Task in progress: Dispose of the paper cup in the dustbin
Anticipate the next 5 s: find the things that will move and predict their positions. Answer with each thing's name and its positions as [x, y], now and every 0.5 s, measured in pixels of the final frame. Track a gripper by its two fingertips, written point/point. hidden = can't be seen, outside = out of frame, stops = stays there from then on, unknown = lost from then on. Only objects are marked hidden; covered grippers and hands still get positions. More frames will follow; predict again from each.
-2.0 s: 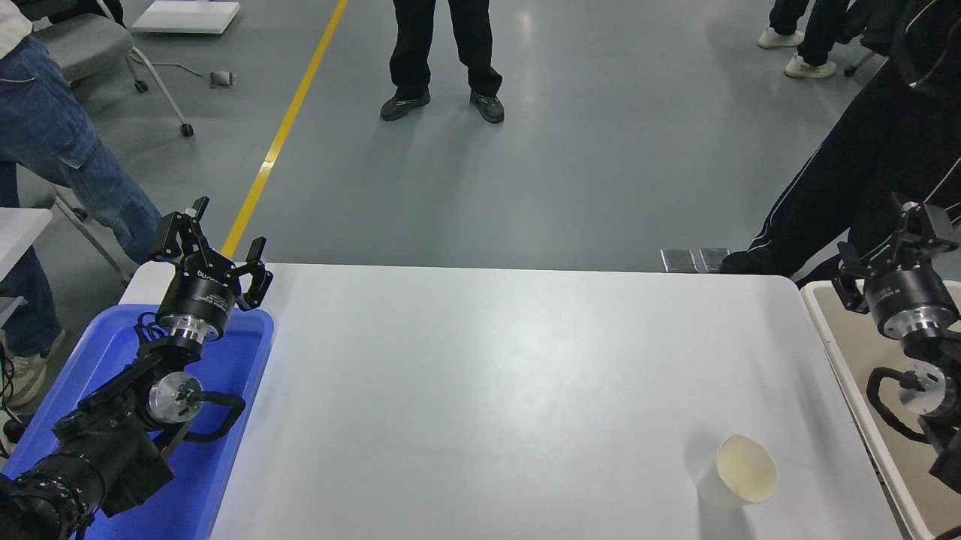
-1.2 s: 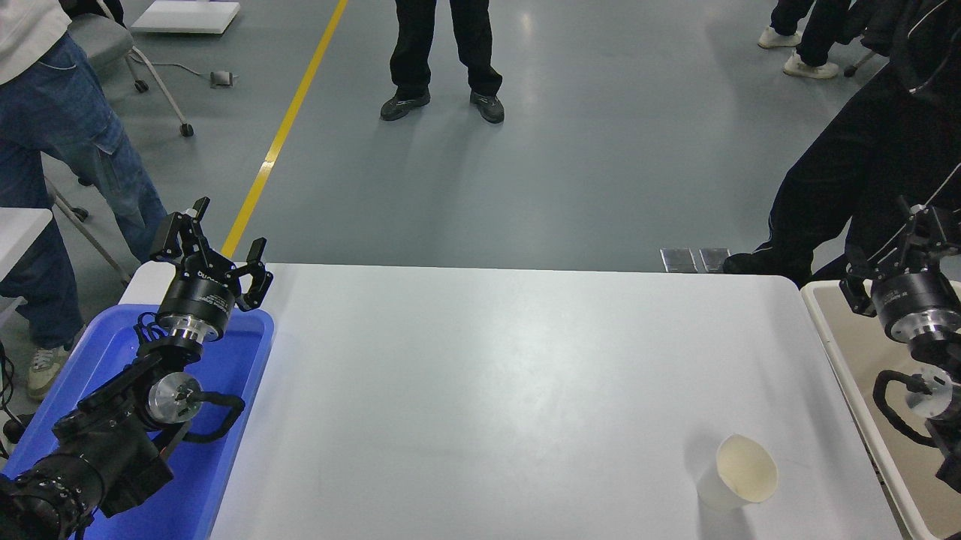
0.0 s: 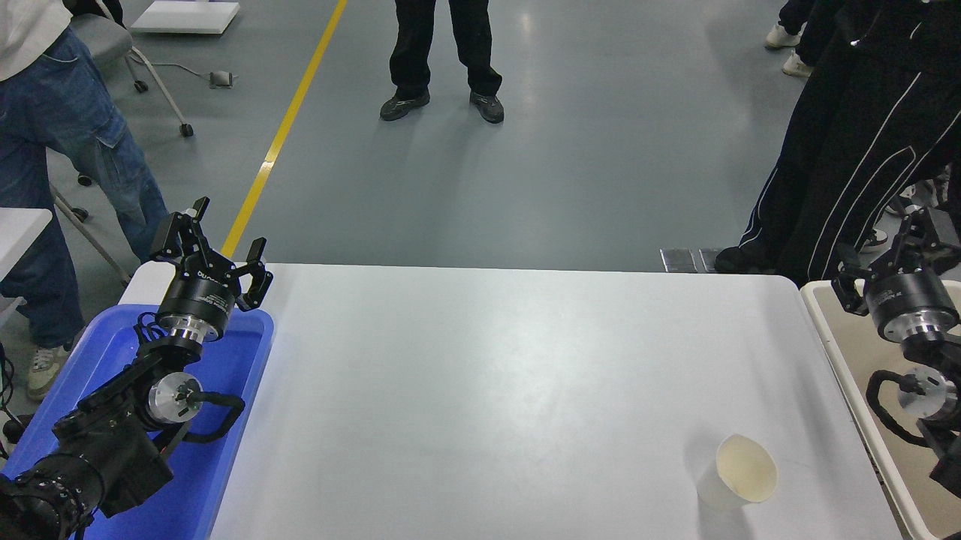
white paper cup: [739, 472] [739, 472] [739, 472] [739, 472] [739, 472] [739, 472] [739, 472] [740, 473] [744, 474] [750, 469] [749, 444]
robot's right gripper: [903, 193]/[850, 237] [914, 185]/[870, 235] [877, 216]/[873, 265] [817, 284]/[847, 311] [781, 390]/[822, 386] [747, 436]/[785, 421] [732, 461]/[770, 445] [730, 472]/[768, 458] [742, 463]/[742, 463] [753, 467]/[753, 467] [750, 455]/[750, 455]

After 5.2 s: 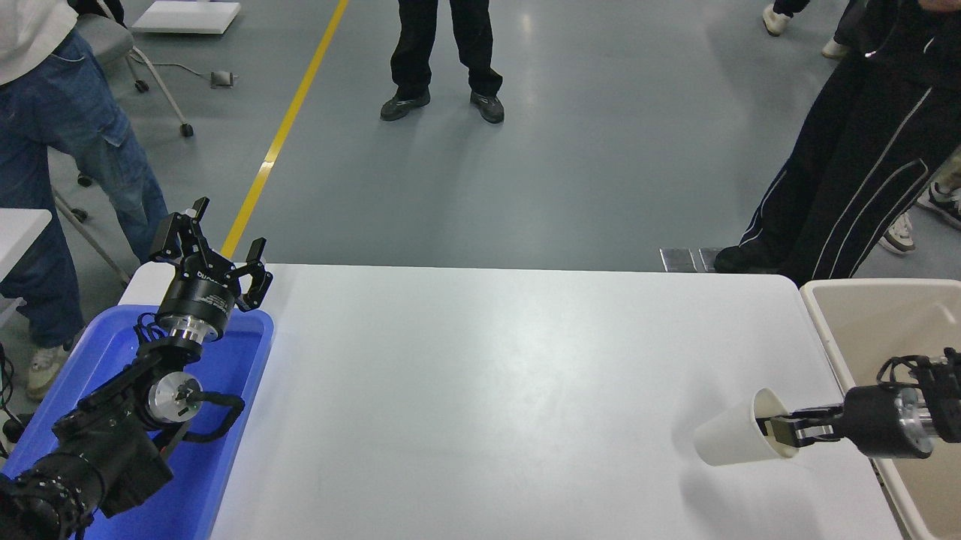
white paper cup: [746, 430] [768, 324] [803, 255] [913, 231] hidden hidden [947, 375] [907, 418] hidden hidden hidden
robot's right gripper: [746, 431]/[746, 431] [767, 311]/[767, 311] [782, 260]/[782, 260] [917, 234]/[917, 234] outside outside outside [956, 348]/outside outside [939, 82]/[905, 146] [887, 98]/[837, 156]

